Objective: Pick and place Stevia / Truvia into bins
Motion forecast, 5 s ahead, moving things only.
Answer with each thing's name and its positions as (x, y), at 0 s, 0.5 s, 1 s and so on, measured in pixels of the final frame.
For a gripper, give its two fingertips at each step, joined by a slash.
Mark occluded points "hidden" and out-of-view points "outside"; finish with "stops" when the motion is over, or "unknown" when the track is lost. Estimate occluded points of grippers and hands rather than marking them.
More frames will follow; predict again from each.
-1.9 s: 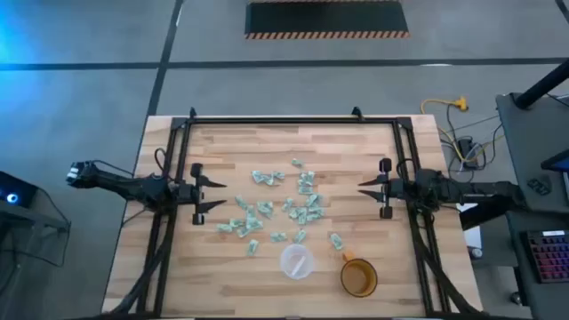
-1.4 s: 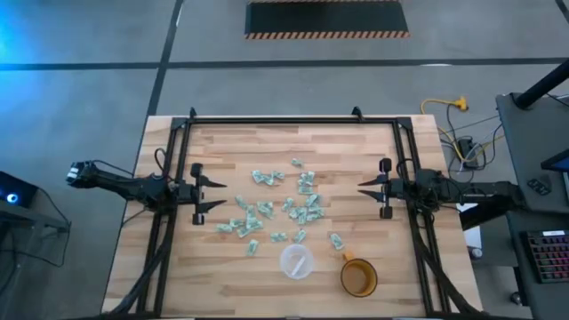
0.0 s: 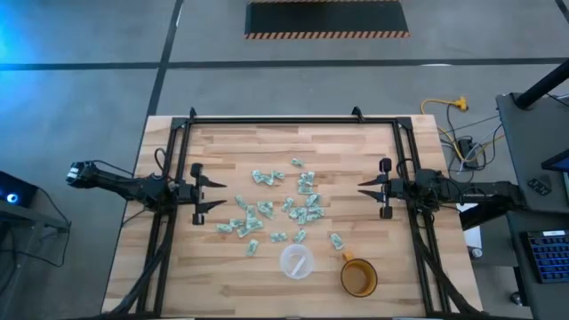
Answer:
robot's left gripper: (228, 189)/(228, 201) (228, 189)/(228, 201) (228, 189)/(228, 201) (228, 189)/(228, 201) (228, 189)/(228, 201) (228, 189)/(228, 201) (228, 189)/(228, 201) (228, 189)/(228, 201) (228, 189)/(228, 201) (228, 189)/(228, 201) (218, 178)/(218, 191)

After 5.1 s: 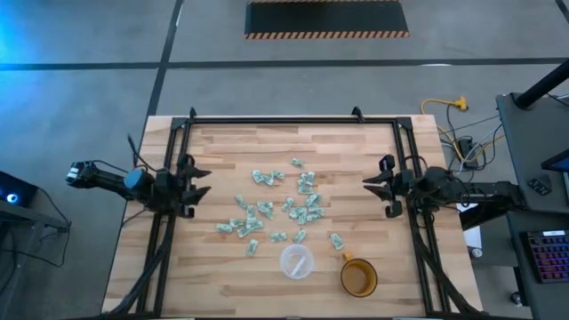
green sweetener packet: (241, 203) (241, 203) (241, 203) (241, 203) hidden hidden hidden hidden hidden (291, 248) (297, 261)
robot's left gripper: (215, 175)/(215, 188) (219, 162)/(223, 172) (226, 162)/(229, 175) (248, 174)/(251, 186) (241, 190)/(242, 201) (243, 197)/(244, 207) (242, 201)/(243, 204) (250, 201)/(250, 201) (281, 218)/(281, 218) (293, 250)/(292, 250) (298, 258)/(296, 261)

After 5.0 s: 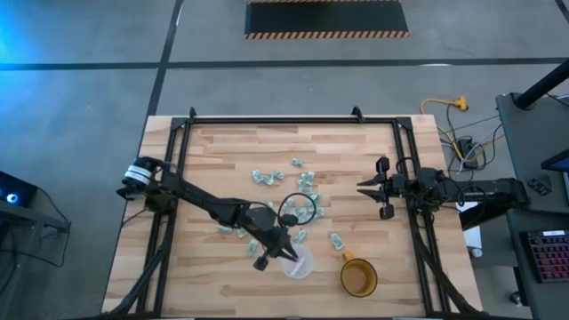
green sweetener packet: (336, 241) (336, 241) (336, 241) (336, 241) (336, 241) (336, 241) (335, 236) (330, 231) (311, 241) (302, 256) (301, 259)
robot's left gripper: (298, 258)/(296, 260) (293, 249)/(289, 256) (269, 226)/(267, 234) (253, 216)/(253, 224) (253, 215)/(253, 222) (254, 214)/(254, 222) (254, 213)/(254, 221) (254, 213)/(255, 220) (256, 212)/(256, 219) (256, 213)/(257, 220) (256, 219)/(257, 226)
robot's right gripper: (356, 189)/(356, 186) (353, 204)/(353, 200) (349, 217)/(348, 214) (339, 229)/(338, 226) (339, 238)/(338, 234) (338, 242)/(335, 235) (336, 237)/(334, 234) (330, 234)/(330, 233) (309, 241)/(309, 240) (304, 254)/(302, 251) (305, 239)/(302, 232)

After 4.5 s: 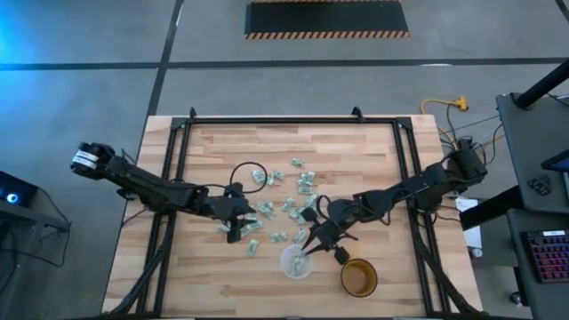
green sweetener packet: (254, 224) (254, 224) (254, 224) (254, 224) (254, 224) (254, 224) hidden hidden hidden (288, 258) (294, 261)
robot's left gripper: (257, 213)/(257, 221) (256, 219)/(256, 227) (257, 221)/(257, 228) (263, 224)/(263, 224) (259, 223)/(259, 224) (259, 220)/(259, 227) (258, 224)/(258, 230) (262, 226)/(262, 226) (281, 239)/(281, 239) (292, 260)/(292, 260) (296, 250)/(291, 259)
robot's right gripper: (304, 254)/(302, 251) (306, 237)/(303, 231) (311, 232)/(309, 228) (314, 230)/(313, 226) (316, 226)/(315, 222) (316, 226)/(315, 223) (316, 226)/(315, 223) (316, 226)/(315, 223) (317, 226)/(316, 223) (317, 224)/(315, 221) (316, 219)/(315, 216)

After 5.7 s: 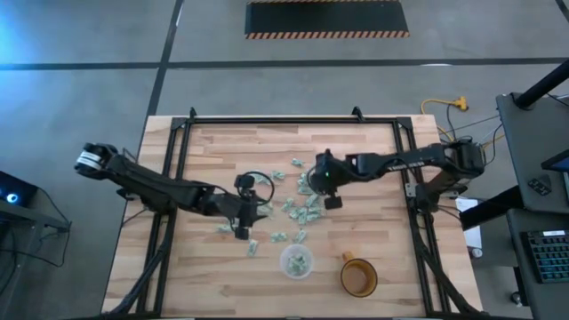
green sweetener packet: (297, 163) (297, 163) (297, 163) hidden hidden hidden hidden (301, 250) (295, 261) stops
robot's left gripper: (268, 201)/(267, 212) (257, 175)/(258, 186) (251, 170)/(253, 180) (250, 170)/(252, 180) (250, 170)/(252, 180) (250, 165)/(251, 176) (246, 171)/(248, 181) (252, 186)/(252, 197) (250, 194)/(250, 204) (260, 212)/(259, 222) (274, 230)/(272, 240)
robot's right gripper: (315, 186)/(314, 184) (301, 167)/(302, 159) (297, 162)/(299, 156) (297, 167)/(299, 162) (301, 162)/(301, 162) (300, 166)/(300, 166) (303, 213)/(303, 213) (304, 248)/(304, 248) (294, 262)/(294, 262) (300, 258)/(297, 250) (316, 237)/(316, 230)

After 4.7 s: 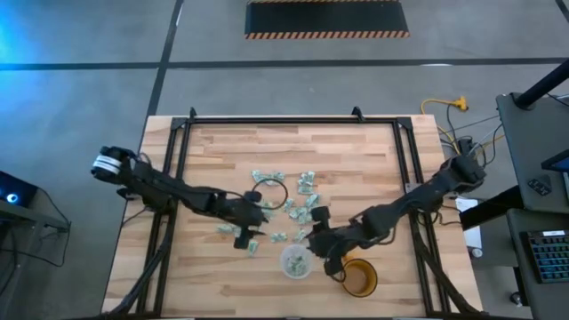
green sweetener packet: (278, 236) (278, 236) (278, 236) (281, 240) (288, 251) (293, 259) stops
robot's left gripper: (268, 224)/(266, 234) (276, 229)/(274, 240) (278, 233)/(276, 240) (276, 232)/(276, 233) (280, 240)/(280, 240) (291, 259)/(291, 259) (289, 247)/(285, 259) (269, 238)/(267, 252) stops
robot's right gripper: (308, 246)/(307, 239) (320, 234)/(320, 229) (321, 235)/(320, 231) (321, 236)/(321, 233) (321, 236)/(321, 233) (323, 236)/(323, 233) (322, 232)/(322, 229) (319, 221)/(319, 217) (314, 219)/(313, 211) (316, 220)/(316, 212) (318, 216)/(318, 215)

